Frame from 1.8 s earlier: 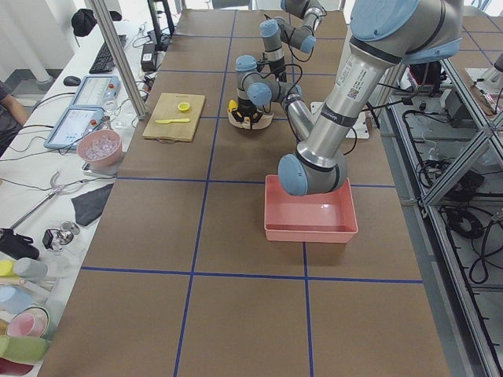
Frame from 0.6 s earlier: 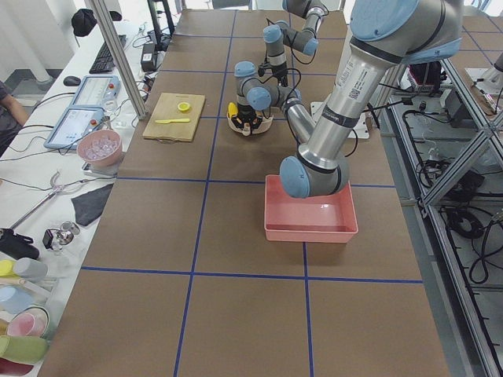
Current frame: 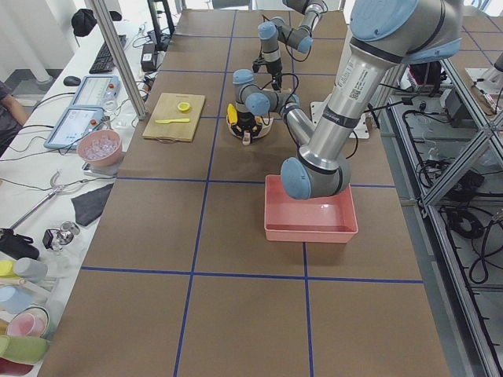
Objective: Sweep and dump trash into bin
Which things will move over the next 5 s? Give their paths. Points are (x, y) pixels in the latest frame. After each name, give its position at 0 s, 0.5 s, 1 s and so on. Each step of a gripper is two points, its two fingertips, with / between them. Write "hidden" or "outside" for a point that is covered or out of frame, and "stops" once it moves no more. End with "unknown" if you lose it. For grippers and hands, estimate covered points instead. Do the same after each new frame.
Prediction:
beige dustpan: (249, 126) (249, 127) (248, 128) (247, 127) (245, 126) (244, 125) (242, 124) (241, 124) (238, 121) (234, 118) (230, 115)
beige brush with black bristles: (265, 93) (263, 92) (261, 90) (255, 82) (247, 71) (239, 61) (236, 57) (237, 58) (238, 57) stops
yellow corn cob: (232, 114) (232, 115) (231, 115) (230, 115) (228, 115) (226, 114) (225, 114) (224, 114) (220, 110) (216, 106) (212, 102)
robot's left gripper: (244, 142)/(251, 142) (244, 145)/(251, 145) (245, 147)/(251, 147) (244, 147)/(251, 147) (242, 144)/(249, 144) (240, 141)/(247, 141) (238, 138)/(245, 138) (238, 140)/(245, 140) (234, 133)/(241, 133) (224, 127)/(231, 127) (228, 131)/(236, 131)
robot's right gripper: (279, 97)/(280, 94) (279, 97)/(279, 94) (274, 93)/(274, 90) (264, 77)/(265, 75) (259, 64)/(259, 62) (259, 62)/(259, 60) (259, 62)/(259, 60) (260, 63)/(260, 61) (261, 60)/(261, 58) (261, 57)/(261, 55) (262, 56)/(262, 54)

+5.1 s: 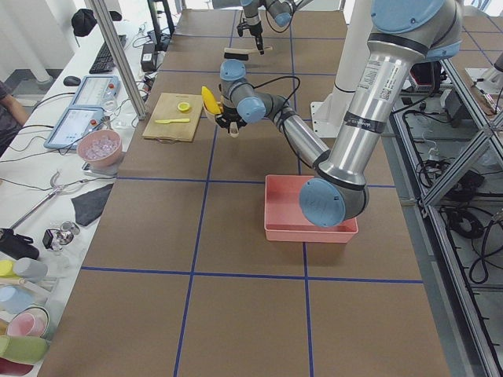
beige dustpan: (229, 115) (233, 127) (237, 140) (242, 152) (239, 165) (237, 173) (238, 175) (249, 177) (260, 178) (271, 181) (281, 184)
yellow corn cob: (211, 101) (215, 114) (219, 126) (223, 139) (221, 151) (219, 159) (219, 160) (231, 162) (242, 164) (253, 167) (263, 169)
tan ginger root: hidden hidden hidden (243, 148) (241, 158) (240, 166) (242, 168) (253, 169) (264, 171) (275, 174) (285, 176)
yellow-brown potato: hidden hidden hidden (245, 137) (243, 146) (241, 152) (242, 154) (254, 156) (266, 158) (276, 160) (287, 162)
robot's left gripper: (231, 133)/(238, 132) (241, 142)/(249, 141) (249, 152)/(257, 151) (254, 170)/(263, 168) (256, 185)/(265, 183) (256, 194)/(265, 191) (257, 196)/(266, 194) (267, 199)/(277, 196) (281, 198)/(290, 196) (295, 202)/(305, 199) (306, 203)/(315, 200)
robot's right gripper: (262, 56)/(262, 54) (262, 57)/(262, 54) (262, 58)/(262, 55) (261, 59)/(261, 57) (261, 61)/(261, 55) (259, 60)/(260, 52) (249, 47)/(250, 39) (241, 22)/(241, 15) (247, 13)/(247, 5) stops

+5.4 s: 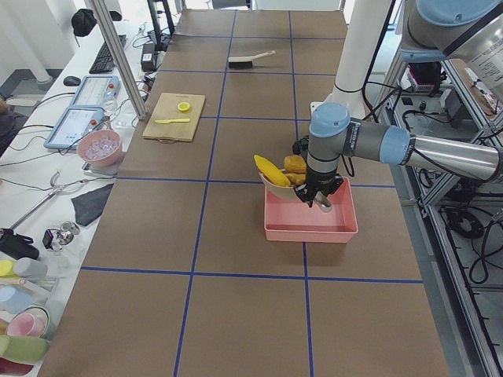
beige dustpan: (290, 186) (299, 193) (308, 199) (316, 206) (325, 216) (325, 220) (325, 222) (323, 222) (323, 220) (316, 215) (301, 205)
yellow corn cob: (272, 171) (280, 178) (289, 184) (297, 192) (304, 202) (303, 206) (299, 207) (290, 205) (281, 208) (276, 210) (276, 210)
tan ginger root: (293, 178) (301, 185) (310, 191) (318, 198) (325, 207) (323, 206) (317, 205) (303, 202) (300, 202) stops
yellow-brown potato: (296, 164) (304, 170) (313, 177) (321, 184) (329, 194) hidden hidden (330, 208) stops
robot's left gripper: (313, 207)/(323, 204) (321, 212)/(331, 209) (329, 217)/(339, 214) (336, 227)/(346, 224) (343, 235)/(354, 232) (347, 242)/(357, 239) (343, 241)/(354, 238) (342, 241)/(353, 238) (342, 240)/(352, 237) (339, 234)/(349, 232) (334, 231)/(344, 228)

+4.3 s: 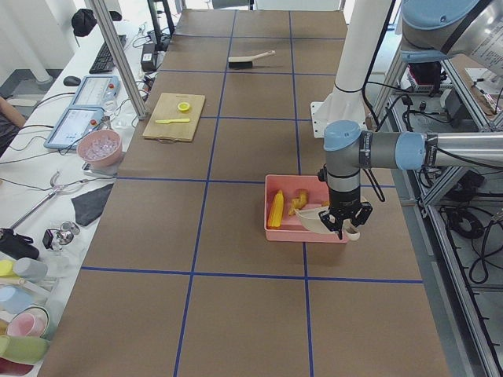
beige dustpan: (323, 219) (308, 210) (293, 200) (279, 191) (257, 176) (244, 161) (244, 148) (240, 140) (233, 137) (228, 139) (224, 141)
robot's left gripper: (341, 238)/(351, 236) (336, 232)/(347, 230) (327, 227)/(337, 224) (308, 212)/(316, 207) (280, 195)/(288, 190) (262, 172)/(270, 169) (258, 159)/(266, 157) (241, 156)/(250, 156) (230, 156)/(238, 156) (224, 160)/(232, 160) (220, 163)/(227, 163)

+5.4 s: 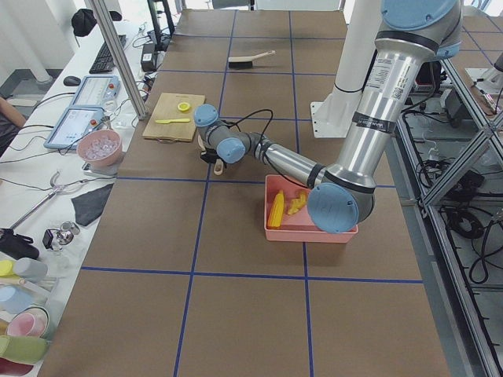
beige dustpan: (221, 144) (226, 147) (230, 150) (235, 153) (236, 154) stops
robot's left gripper: (218, 167)/(226, 167) (223, 168)/(230, 168) (228, 168)/(235, 168) (230, 171)/(237, 171) (231, 173)/(238, 173) (225, 172)/(244, 172) (219, 169)/(240, 167) (205, 169)/(225, 162) (195, 179)/(212, 166) (188, 205)/(202, 188) (207, 234)/(216, 210)

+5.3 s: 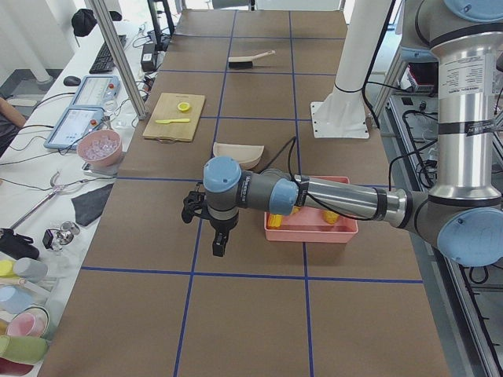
robot's left gripper: (221, 251)/(228, 225) (236, 271)/(241, 243) (244, 282)/(247, 254) (242, 282)/(245, 253) (234, 275)/(236, 247) (231, 274)/(234, 245) (231, 274)/(234, 246) (234, 277)/(236, 248) (236, 280)/(238, 251) stops

